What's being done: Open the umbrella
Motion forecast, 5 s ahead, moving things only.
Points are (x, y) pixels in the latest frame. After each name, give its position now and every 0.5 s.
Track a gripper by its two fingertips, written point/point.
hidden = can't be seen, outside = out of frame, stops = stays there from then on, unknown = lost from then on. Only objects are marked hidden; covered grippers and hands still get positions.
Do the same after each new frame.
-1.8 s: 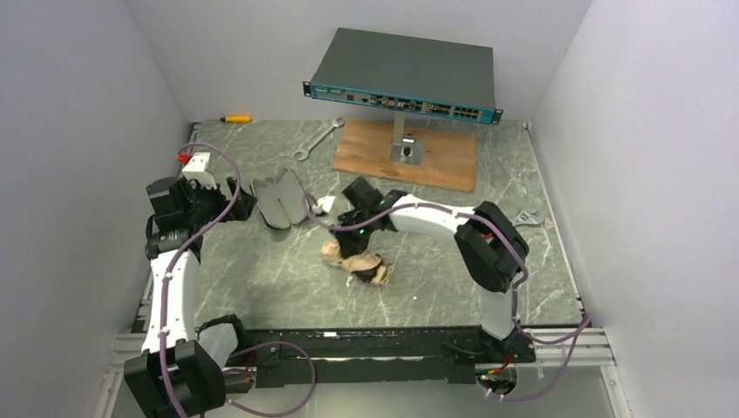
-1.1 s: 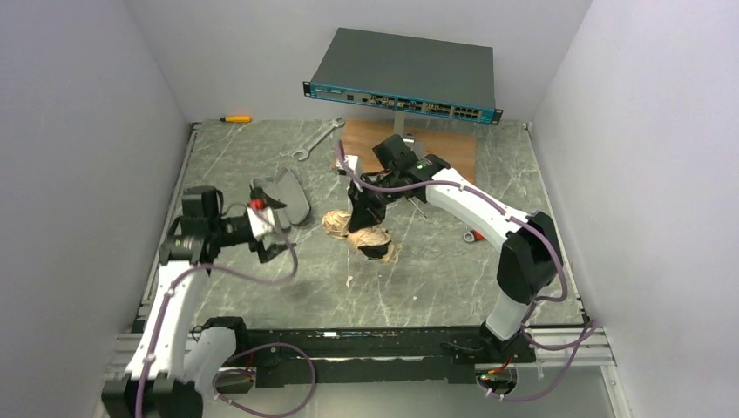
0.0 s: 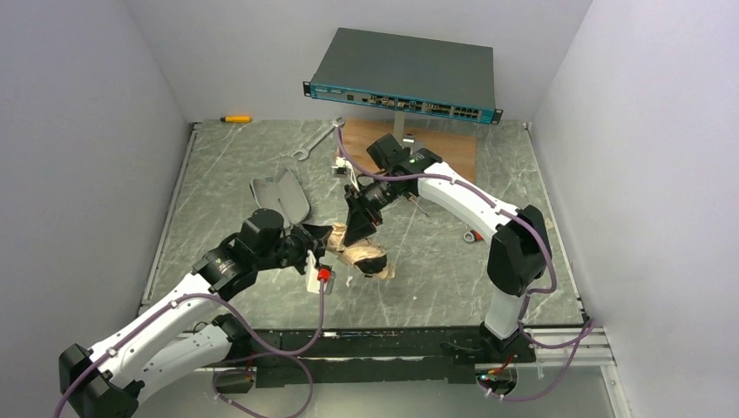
beige folding umbrella with black lining: (360, 251) (345, 236) (344, 236) (346, 236) (349, 236) (352, 240) (352, 241) (343, 250) (349, 243) (355, 236) (356, 233)
robot's left gripper: (331, 233)/(330, 240) (318, 232)/(320, 242) (323, 231)/(326, 242) (324, 232)/(327, 243) (317, 209)/(325, 249) (351, 230)/(348, 251) (348, 240)/(348, 240) (330, 202)/(330, 202) (325, 243)/(325, 243) (296, 167)/(304, 174) (318, 193)/(325, 237)
robot's right gripper: (343, 244)/(344, 238) (374, 239)/(381, 208) (359, 259)/(362, 221) (367, 248)/(370, 223) (368, 248)/(369, 236) (365, 250)/(365, 240) (365, 254)/(364, 244) (366, 259)/(364, 246) (380, 222)/(384, 210) (379, 250)/(380, 239) (373, 252)/(375, 242)

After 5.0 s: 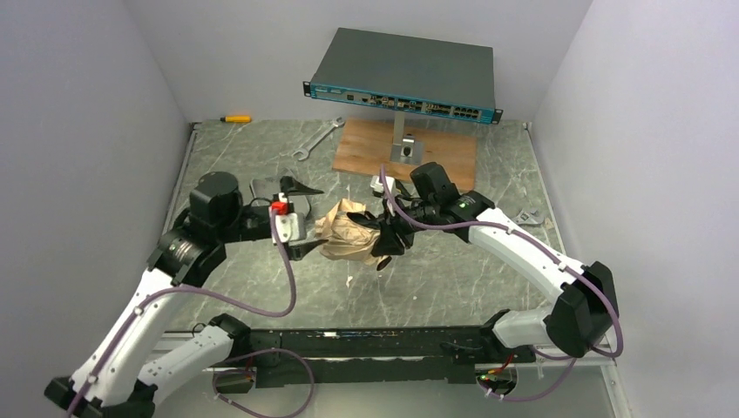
beige folding umbrella with black lining: (356, 233) (358, 234) (350, 228) (338, 220) (338, 211) (339, 212) (342, 211) (338, 214) (334, 215) (338, 205) (351, 216)
robot's left gripper: (324, 194)/(328, 238) (355, 217)/(351, 257) (351, 229)/(350, 243) (323, 219)/(328, 235) (328, 208)/(334, 223) (331, 209)/(336, 225) (337, 207)/(342, 223) (317, 219)/(322, 234) (316, 225)/(321, 239) (326, 216)/(332, 228) (341, 225)/(344, 237)
robot's right gripper: (372, 251)/(375, 242) (367, 252)/(370, 242) (365, 252)/(367, 242) (371, 194)/(380, 172) (358, 204)/(360, 194) (357, 206)/(360, 193) (356, 210)/(359, 201) (381, 194)/(382, 189) (388, 186)/(400, 167) (420, 161)/(445, 143) (416, 219)/(418, 176)

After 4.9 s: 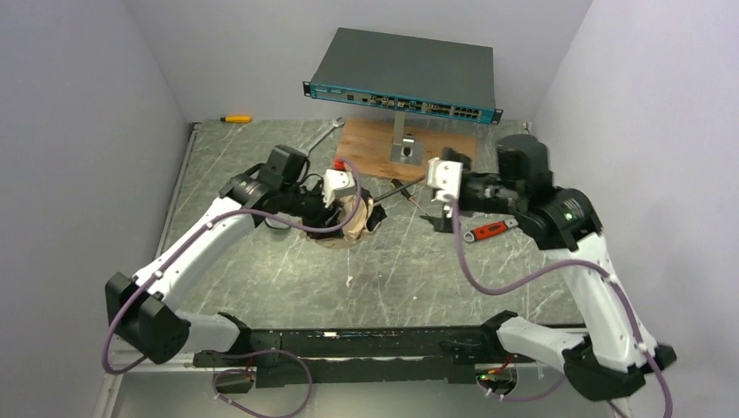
beige folding umbrella with black lining: (352, 215) (345, 229) (339, 238) (325, 239) (325, 239) (331, 234) (340, 226) (346, 232) (344, 240) (337, 246) (340, 230)
robot's left gripper: (340, 222)/(343, 234) (337, 238)/(339, 249) (332, 243)/(334, 255) (305, 242)/(307, 253) (291, 236)/(294, 247) (310, 231)/(311, 243) (315, 226)/(315, 240) (307, 194)/(313, 236) (353, 203)/(353, 233) (370, 230)/(370, 230) (363, 204)/(363, 204)
robot's right gripper: (421, 214)/(426, 171) (415, 232)/(408, 203) (422, 231)/(417, 216) (460, 227)/(459, 222) (476, 238)/(473, 216) (418, 232)/(425, 197) (416, 222)/(416, 219) (426, 214)/(426, 212) (409, 207)/(408, 205) (401, 205)/(400, 203) (396, 218)/(412, 177)

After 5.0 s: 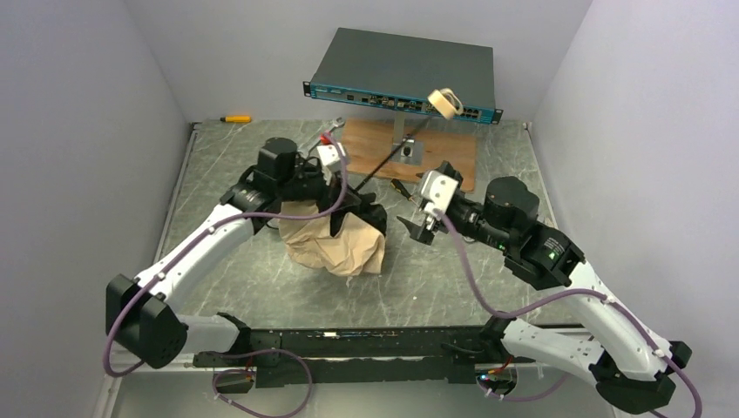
beige folding umbrella with black lining: (341, 229) (353, 214) (360, 210) (364, 208) (365, 213) (366, 219) (366, 222) (356, 219) (355, 229) (342, 225) (343, 229)
robot's left gripper: (361, 200)/(361, 200) (363, 189)/(363, 189) (370, 185)/(370, 185) (370, 178)/(372, 185) (290, 163)/(317, 195) (321, 193)/(332, 212) (342, 204)/(350, 214) (304, 189)/(326, 198) (335, 180)/(344, 206) (369, 232)/(369, 248) (356, 254)/(353, 279)
robot's right gripper: (396, 216)/(414, 176) (362, 178)/(386, 151) (356, 150)/(365, 142) (354, 158)/(355, 157) (375, 179)/(376, 177) (369, 187)/(370, 185) (363, 187)/(364, 185) (369, 189)/(370, 188) (367, 187)/(368, 185) (359, 177)/(361, 176) (359, 167)/(360, 166)

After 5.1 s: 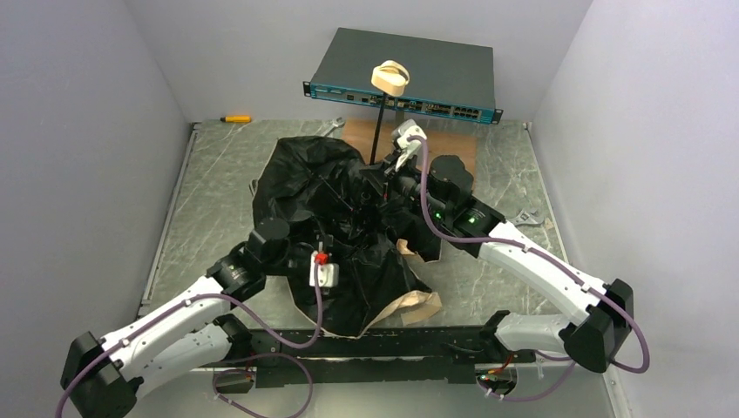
beige folding umbrella with black lining: (345, 231) (351, 237) (351, 243) (349, 245) (346, 247) (344, 246) (342, 244) (345, 250) stops
robot's left gripper: (351, 248)/(349, 276) (342, 211)/(348, 227) (311, 211)/(323, 239) (347, 153)/(358, 187) (368, 170)/(368, 170) (366, 171)/(367, 172) (343, 162)/(343, 162) (355, 176)/(355, 177) (359, 167)/(359, 168) stops
robot's right gripper: (362, 167)/(363, 165) (364, 174)/(365, 173) (359, 196)/(360, 194) (352, 202)/(353, 200) (356, 221)/(366, 198) (377, 241)/(380, 223) (400, 254)/(401, 235) (389, 228)/(394, 203) (375, 237)/(376, 232) (405, 254)/(408, 229) (386, 208)/(393, 193)

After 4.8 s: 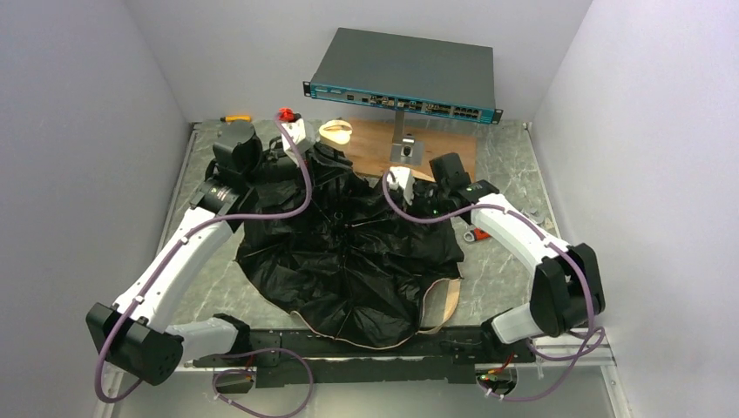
beige folding umbrella with black lining: (350, 247) (350, 249) (356, 247) (348, 256) (343, 261) (345, 261) (343, 261) (333, 247) (318, 243) (307, 233) (298, 232)
robot's left gripper: (352, 167)/(352, 167) (354, 168)/(354, 169) (352, 166)/(352, 166) (345, 172)/(346, 173) (347, 174)/(347, 175) (350, 169)/(351, 169) (339, 143)/(349, 168) (299, 168)/(320, 199) (319, 173)/(327, 186) (325, 179)/(329, 188) (318, 180)/(324, 191)
robot's right gripper: (396, 232)/(403, 208) (355, 199)/(358, 193) (339, 209)/(343, 203) (347, 209)/(357, 192) (357, 189)/(369, 160) (334, 204)/(343, 175) (326, 189)/(326, 188) (325, 166)/(325, 165) (318, 161)/(318, 160) (317, 154)/(317, 153) (321, 159)/(322, 158)

